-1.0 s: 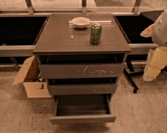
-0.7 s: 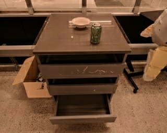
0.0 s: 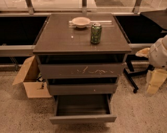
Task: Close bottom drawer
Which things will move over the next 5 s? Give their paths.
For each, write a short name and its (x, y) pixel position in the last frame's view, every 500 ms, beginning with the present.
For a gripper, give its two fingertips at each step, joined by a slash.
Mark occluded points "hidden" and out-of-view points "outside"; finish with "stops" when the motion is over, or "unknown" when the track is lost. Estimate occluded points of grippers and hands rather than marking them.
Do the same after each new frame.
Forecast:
robot gripper with yellow fingers: (136, 54)/(148, 95) (131, 65)/(142, 103) (126, 76)/(137, 111) (113, 91)/(125, 123) (109, 97)/(120, 127) (104, 104)/(115, 130) (98, 111)/(109, 132) (96, 120)/(103, 132) (98, 127)/(99, 130) (95, 128)/(96, 130) (91, 128)/(92, 129)

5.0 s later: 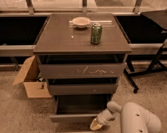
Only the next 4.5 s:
gray cabinet drawer: (83, 108) (83, 108) (83, 107) (82, 106) (82, 104) (82, 103) (82, 103) (82, 103) (82, 103) (82, 100)
robot gripper with yellow fingers: (91, 128)/(92, 129) (90, 126)/(92, 128) (90, 120)/(93, 130) (90, 114)/(95, 132) (91, 112)/(96, 132) (91, 111)/(96, 129) (92, 113)/(94, 121) (93, 113)/(94, 115) (93, 110)/(94, 112) (94, 103)/(97, 119)

